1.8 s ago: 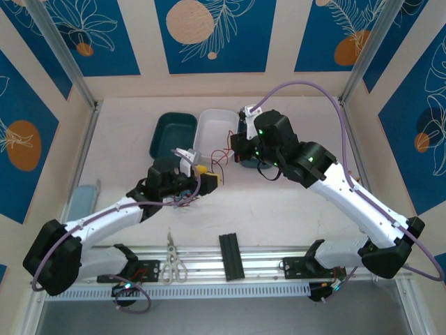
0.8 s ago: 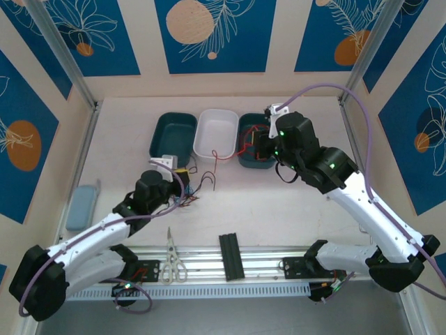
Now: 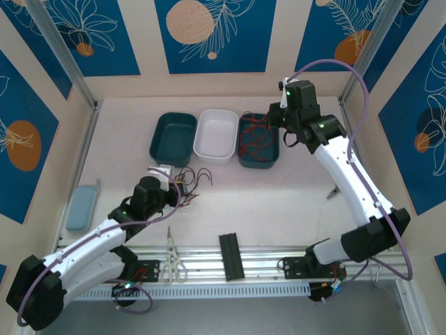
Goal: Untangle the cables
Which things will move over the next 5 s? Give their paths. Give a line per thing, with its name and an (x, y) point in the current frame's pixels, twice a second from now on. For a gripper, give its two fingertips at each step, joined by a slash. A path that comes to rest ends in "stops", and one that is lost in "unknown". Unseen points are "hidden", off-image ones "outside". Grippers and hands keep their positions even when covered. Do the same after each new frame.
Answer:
black cable: (197, 185) (206, 188) stops
robot's left gripper: (180, 183)/(181, 183) (177, 187)/(190, 189) (173, 185)/(194, 189) (169, 184)/(191, 188) (169, 185)/(191, 188) (169, 185)/(191, 188) (169, 185)/(191, 188) (158, 180)/(182, 180) (150, 190)/(170, 182) (164, 191)/(173, 187) (178, 181)/(181, 180)
robot's right gripper: (275, 110)/(275, 110) (276, 111)/(276, 111) (267, 119)/(267, 119) (265, 132)/(265, 132) (268, 140)/(268, 140) (264, 148)/(265, 148) (261, 138)/(273, 138) (243, 136)/(257, 136) (204, 150)/(215, 148) (199, 154)/(209, 152) (196, 156)/(205, 154)

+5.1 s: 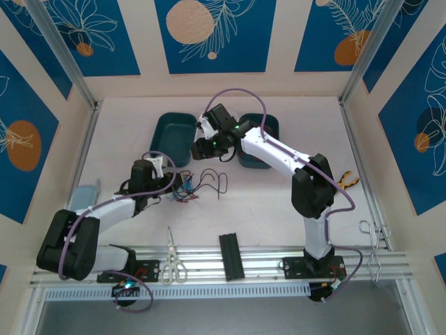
red cable: (185, 191) (185, 191) (185, 191) (185, 191) (184, 190) (182, 189) (182, 187) (187, 179) (189, 172) (190, 165) (207, 152)
robot's left gripper: (178, 179)/(182, 178) (160, 181)/(172, 177) (150, 191)/(166, 184) (153, 194)/(168, 187) (155, 193)/(170, 186) (160, 192)/(174, 186) (166, 191)/(176, 186) (170, 191)/(176, 187) stops
robot's right gripper: (195, 156)/(204, 154) (190, 167)/(196, 164) (184, 172)/(189, 168) (183, 178)/(189, 172) (184, 178)/(187, 174) (184, 176)/(184, 176) (186, 172)/(186, 172) (195, 165)/(195, 165) (197, 164)/(197, 164) (204, 155)/(204, 155) (223, 143)/(223, 143)

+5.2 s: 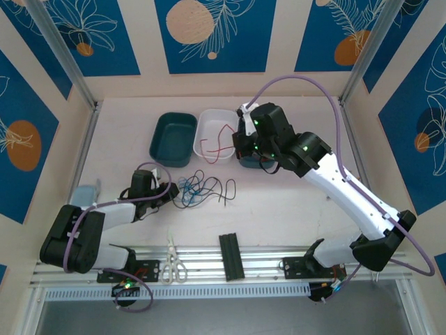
red cable: (217, 144) (235, 143) (252, 142) (255, 143) stops
robot's left gripper: (172, 192)/(177, 189) (166, 192)/(178, 185) (160, 192)/(175, 186) (158, 193)/(174, 186) (156, 193)/(175, 185) (155, 193)/(174, 185) (155, 193)/(174, 185) (155, 192)/(175, 185) (159, 191)/(178, 184) stops
robot's right gripper: (237, 137)/(237, 137) (272, 131)/(272, 131) (275, 129)/(275, 129) (267, 129)/(267, 129) (266, 140)/(266, 140) (266, 146)/(266, 146) (264, 145)/(270, 145) (262, 135)/(277, 137) (230, 151)/(244, 148) (208, 173)/(218, 172) (202, 178)/(211, 178)

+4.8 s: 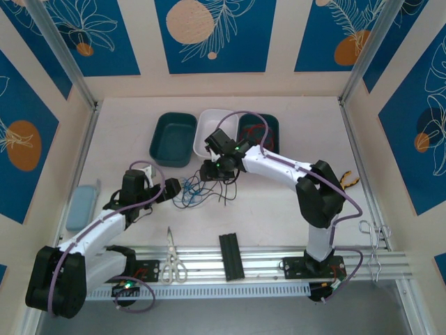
black cable: (199, 185) (199, 185) (199, 185) (199, 183) (199, 180) (203, 176) (207, 173) stops
blue cable: (190, 191) (190, 191) (190, 191) (190, 192) (189, 193) (193, 193) (196, 192) (199, 191) (200, 190) (201, 189) (202, 197)
robot's left gripper: (159, 192)/(177, 185) (159, 193)/(178, 185) (160, 193)/(178, 185) (161, 194)/(179, 186) (162, 193)/(180, 185) (168, 187)/(185, 183) (181, 179)/(196, 184) (188, 178)/(203, 183) (188, 177)/(204, 183) (188, 177)/(204, 186) (198, 183)/(204, 187)
robot's right gripper: (205, 178)/(213, 177) (201, 177)/(209, 177) (200, 175)/(206, 176) (200, 175)/(201, 175) (199, 171)/(199, 171) (200, 168)/(200, 168) (209, 172)/(209, 172) (214, 155)/(214, 155) (220, 155)/(220, 155) (213, 157)/(213, 157) (205, 156)/(205, 156)

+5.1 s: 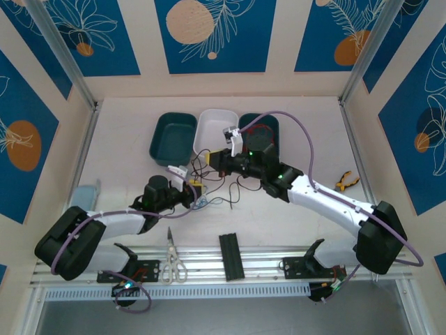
black cable: (207, 170) (213, 161) (218, 145) (223, 127) (220, 124) (216, 130) (216, 137) stops
robot's left gripper: (199, 184)/(203, 186) (194, 189)/(195, 189) (188, 193)/(188, 194) (185, 192)/(189, 194) (179, 189)/(190, 192) (174, 187)/(191, 192) (172, 187)/(191, 192) (169, 188)/(190, 193) (165, 183)/(188, 184) (166, 187)/(188, 186) (165, 188)/(188, 186)
robot's right gripper: (207, 155)/(207, 155) (217, 142)/(217, 142) (227, 123)/(227, 123) (232, 108)/(232, 108) (224, 105)/(224, 105) (218, 112)/(218, 112) (220, 122)/(224, 123) (223, 125)/(229, 126) (228, 143)/(239, 144) (237, 177)/(246, 178) (238, 190)/(244, 190)

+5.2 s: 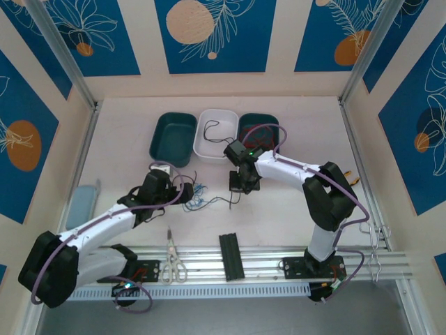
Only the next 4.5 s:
black cable: (208, 191) (207, 188) (208, 180) (210, 175) (212, 173) (214, 171) (213, 171) (214, 169) (214, 166) (217, 171)
blue cable: (196, 197) (196, 196) (197, 192) (200, 191) (204, 191) (208, 191) (208, 191) (208, 191) (206, 192) (203, 192)
robot's left gripper: (166, 190)/(188, 188) (167, 193)/(189, 190) (167, 193)/(189, 191) (167, 193)/(189, 190) (167, 192)/(189, 190) (166, 188)/(188, 185) (176, 177)/(198, 181) (190, 183)/(211, 191) (180, 184)/(203, 189) (174, 184)/(198, 187)
robot's right gripper: (240, 190)/(240, 190) (238, 177)/(238, 177) (235, 162)/(235, 162) (235, 145)/(235, 145) (237, 136)/(238, 136) (239, 142)/(239, 142) (235, 143)/(235, 143) (232, 144)/(232, 143) (235, 139)/(235, 139) (260, 131)/(260, 131)

